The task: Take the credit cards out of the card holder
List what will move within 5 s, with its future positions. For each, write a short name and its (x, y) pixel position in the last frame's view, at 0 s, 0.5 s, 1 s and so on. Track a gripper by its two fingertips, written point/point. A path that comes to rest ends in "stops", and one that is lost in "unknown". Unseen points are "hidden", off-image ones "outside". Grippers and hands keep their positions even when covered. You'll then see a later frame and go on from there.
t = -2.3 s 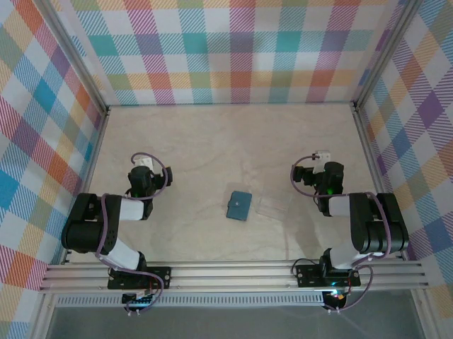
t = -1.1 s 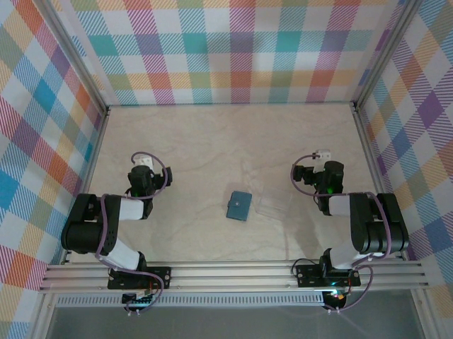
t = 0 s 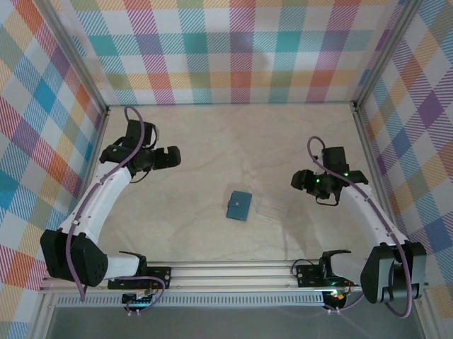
clear plastic tray: (273, 203) (273, 203) (273, 203) (273, 203) (272, 204) (271, 204) (269, 204) (263, 188) (249, 168) (240, 165) (239, 168)
robot's left gripper: (149, 162)/(175, 158) (131, 164)/(160, 160) (127, 165)/(156, 161) (127, 165)/(156, 161) (127, 165)/(156, 161) (128, 165)/(157, 161) (129, 166)/(158, 162) stops
robot's right gripper: (294, 183)/(307, 188) (290, 195)/(299, 199) (288, 195)/(294, 198) (288, 198)/(292, 200) (286, 199)/(291, 201) (286, 202)/(290, 204) (286, 203)/(288, 203) (282, 181)/(282, 181) (263, 159)/(263, 159) (251, 158)/(251, 158) (250, 160)/(255, 160)

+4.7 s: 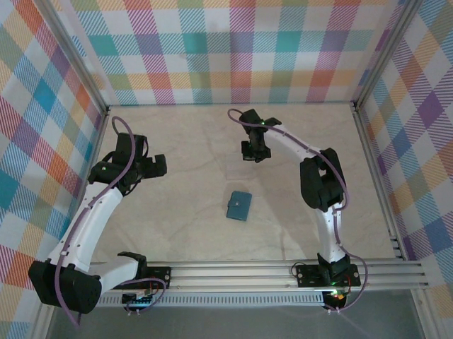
teal card holder: (239, 206) (239, 206) (239, 206) (239, 206) (239, 206) (237, 207) (235, 208) (232, 210) (231, 210) (233, 212) (238, 215)
robot's left gripper: (131, 167)/(159, 163) (133, 168)/(161, 164) (166, 174)/(192, 168) (203, 200)/(225, 195) (218, 203)/(235, 199) (222, 204)/(236, 202) (223, 207)/(235, 208) (222, 210)/(234, 212) (223, 207)/(231, 209) (220, 201)/(224, 202) (217, 213)/(218, 213)
robot's right gripper: (251, 159)/(252, 159) (250, 160)/(256, 160) (251, 168)/(261, 170) (247, 195)/(256, 198) (244, 200)/(252, 204) (242, 203)/(245, 204) (241, 204)/(242, 205) (240, 206)/(241, 206) (240, 206)/(240, 206) (241, 209)/(242, 209) (243, 212)/(252, 213)

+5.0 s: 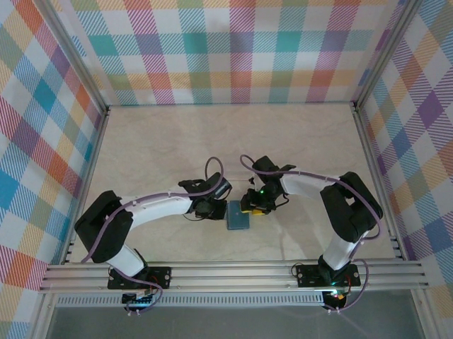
robot's left gripper: (217, 213)/(218, 213) (215, 216)/(215, 216) (216, 218)/(216, 217) (217, 218)/(217, 218) (215, 217)/(216, 217) (210, 218)/(210, 218) (202, 219)/(203, 219) (202, 219)/(203, 219) (203, 220)/(204, 220) (203, 220)/(205, 220) (205, 211)/(209, 211)
robot's right gripper: (243, 211)/(252, 213) (232, 211)/(250, 211) (228, 214)/(248, 213) (233, 213)/(252, 212) (236, 209)/(254, 207) (244, 207)/(257, 206) (255, 212)/(264, 212) (256, 217)/(266, 217) (257, 217)/(265, 217) (256, 217)/(266, 216) (252, 209)/(262, 209)

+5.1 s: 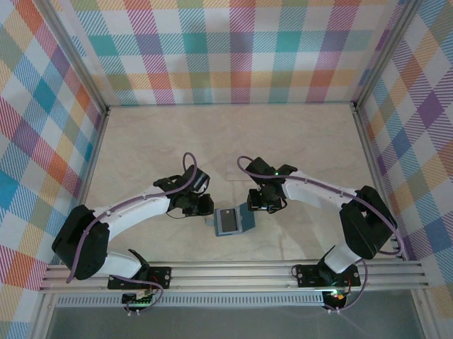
robot's left gripper: (207, 210)/(210, 210) (217, 212)/(219, 211) (216, 218)/(217, 218) (216, 220)/(217, 220) (216, 220)/(217, 220) (216, 220)/(217, 220) (216, 219)/(217, 219) (217, 214)/(219, 213) (219, 217)/(221, 217) stops
robot's right gripper: (252, 208)/(262, 208) (244, 201)/(251, 201) (235, 207)/(240, 208) (242, 211)/(246, 211) (242, 215)/(244, 215) (241, 216)/(242, 216) (237, 218)/(238, 218) (240, 220)/(243, 220) (233, 215)/(239, 217) (234, 217)/(238, 218) (236, 217)/(238, 218)

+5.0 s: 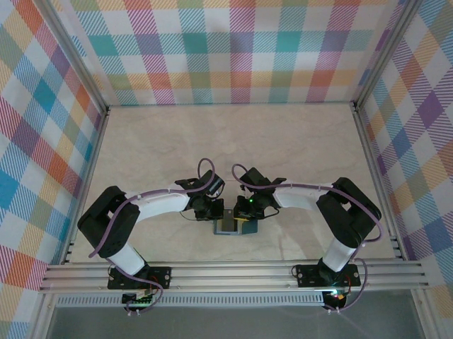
black credit card: (229, 220) (230, 220) (232, 220) (232, 220) (232, 220) (234, 220) (238, 218) (242, 217) stops
robot's right gripper: (236, 217)/(238, 218) (238, 216)/(243, 217) (237, 217)/(242, 219) (237, 217)/(241, 219) (235, 217)/(238, 218) (236, 217)/(238, 218) (244, 214)/(246, 214) (245, 201)/(247, 201) (247, 205)/(251, 206) (247, 211)/(253, 212) (247, 213)/(255, 215)

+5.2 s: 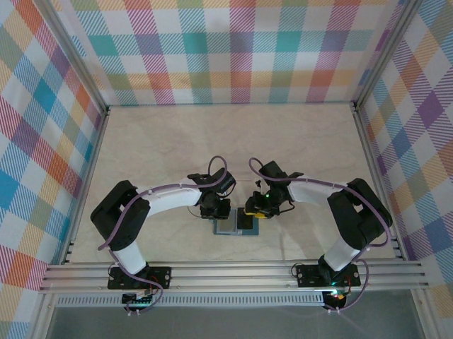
black credit card: (245, 218) (244, 218) (243, 217) (244, 216) (246, 200) (245, 173) (241, 160) (240, 167) (239, 170) (238, 172) (237, 174)
robot's left gripper: (222, 217)/(224, 217) (222, 217)/(224, 217) (223, 217)/(225, 217) (223, 217)/(225, 217) (219, 210)/(221, 210) (207, 214)/(210, 213) (203, 215)/(206, 214) stops
robot's right gripper: (247, 213)/(254, 216) (243, 212)/(250, 215) (244, 211)/(247, 212) (246, 212)/(246, 212) (249, 199)/(250, 199) (247, 169)/(247, 169) (239, 156)/(239, 156) (239, 165)/(239, 165) (237, 164)/(237, 159) stops

